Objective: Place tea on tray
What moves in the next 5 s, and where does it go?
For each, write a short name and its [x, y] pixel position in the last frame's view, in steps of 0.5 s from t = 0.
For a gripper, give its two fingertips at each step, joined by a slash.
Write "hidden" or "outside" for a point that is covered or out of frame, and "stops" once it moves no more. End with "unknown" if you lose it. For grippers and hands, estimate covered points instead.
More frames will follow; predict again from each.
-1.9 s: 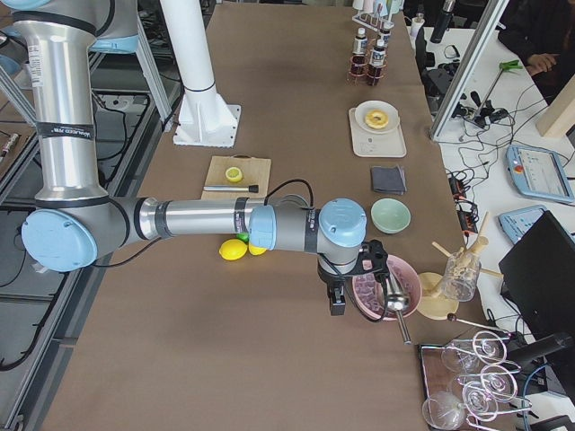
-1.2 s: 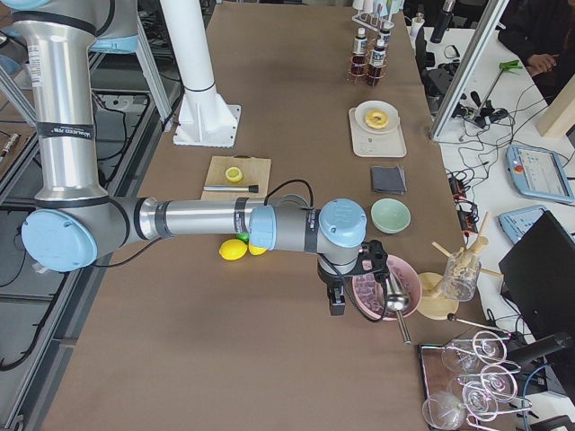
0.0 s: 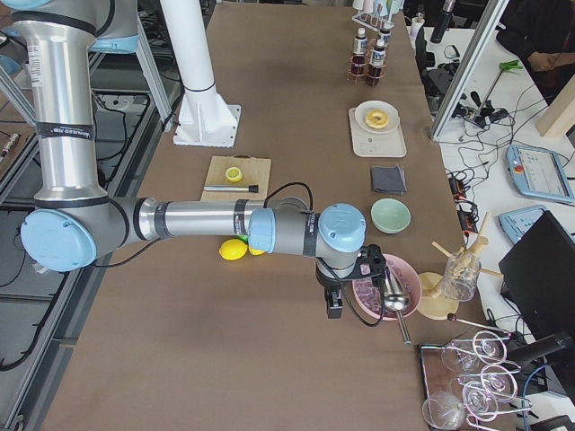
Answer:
robot's left gripper: outside outside outside outside outside outside outside outside/[344, 2] [354, 2]/[349, 10] [356, 15]/[352, 24] [358, 24]/[355, 33]
robot's right gripper: [327, 277]/[331, 311] [327, 276]/[330, 310] [327, 274]/[331, 308] [327, 274]/[331, 308] [328, 273]/[332, 307] [328, 272]/[332, 306] [326, 273]/[330, 307] [324, 276]/[327, 310] [318, 280]/[321, 314] [315, 283]/[317, 317] [315, 283]/[317, 317]

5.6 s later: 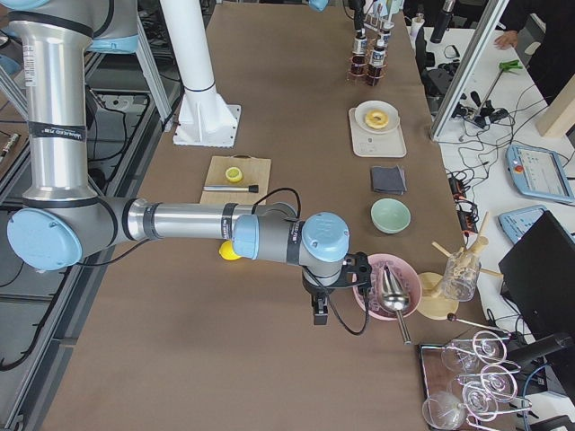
dark tea bottle with white cap: [358, 53] [360, 50] [361, 46] [362, 32] [362, 14] [353, 13] [335, 30] [321, 53] [310, 81] [302, 103] [303, 107]
robot's left gripper: [361, 29]/[359, 37] [361, 32]/[360, 37] [363, 29]/[362, 32] [366, 15]/[365, 18] outside outside [336, 5]/[336, 8] [323, 28]/[324, 32] [310, 62]/[310, 66] [304, 82]/[304, 87] [306, 88]/[306, 93]

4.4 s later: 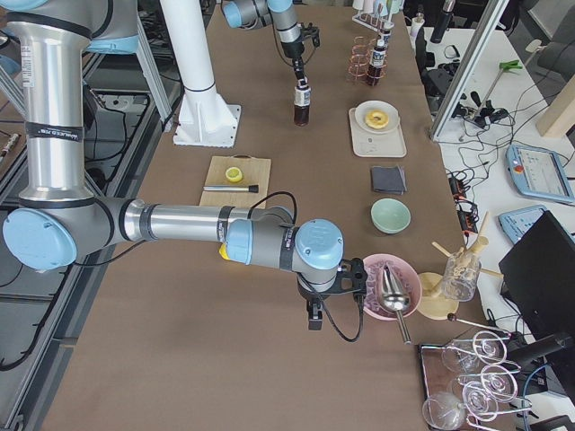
robot's left gripper: [304, 80]/[305, 84] [305, 87]/[306, 92] [306, 89]/[306, 94] [306, 89]/[306, 94] [306, 88]/[306, 96] [310, 79]/[309, 91] [329, 63]/[329, 74] [345, 42]/[346, 54] [343, 24]/[346, 35] outside/[344, 6] outside
robot's right gripper: [313, 285]/[314, 320] [311, 287]/[312, 322] [311, 287]/[312, 322] [311, 288]/[312, 323] [312, 287]/[313, 322] [314, 286]/[315, 321] [320, 279]/[322, 314] [348, 246]/[354, 279] [367, 164]/[375, 189] [352, 103]/[355, 122] [335, 89]/[340, 106]

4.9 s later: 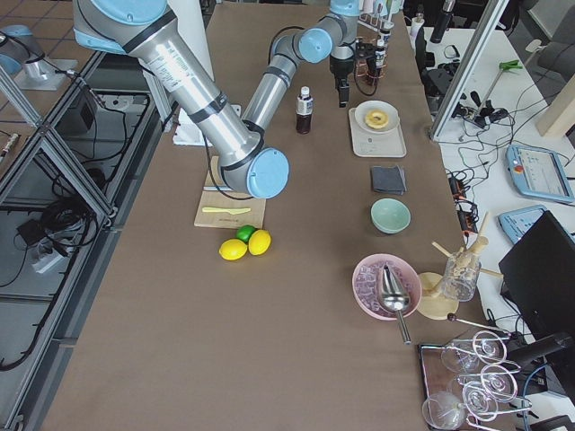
dark tea bottle with white cap: [304, 111] [304, 111] [304, 111] [304, 111] [304, 111] [304, 111] [304, 111] [312, 106] [322, 100] [345, 107] [372, 118]
robot's right gripper: [338, 90]/[342, 107] [323, 80]/[327, 96] [311, 77]/[314, 91] [310, 80]/[313, 94] [308, 85]/[311, 97] [307, 86]/[308, 97] [305, 88]/[306, 98] [307, 91]/[307, 96] [320, 78]/[320, 83] [349, 77]/[350, 82] [381, 93]/[382, 98]

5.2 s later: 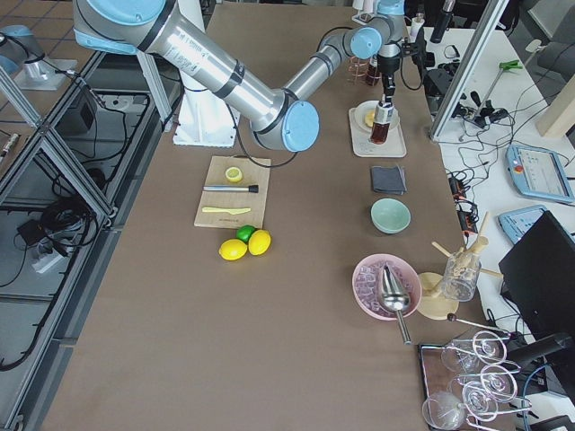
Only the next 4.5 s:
dark tea bottle with white cap: [382, 121] [383, 126] [385, 130] stops
robot's right gripper: [386, 98]/[388, 103] [391, 107]/[392, 113] [388, 110]/[390, 115] [388, 100]/[393, 115] [383, 89]/[387, 104] [362, 112]/[366, 128] [343, 179]/[351, 197] [318, 259]/[325, 287] [313, 300]/[318, 334] [315, 301]/[320, 335]

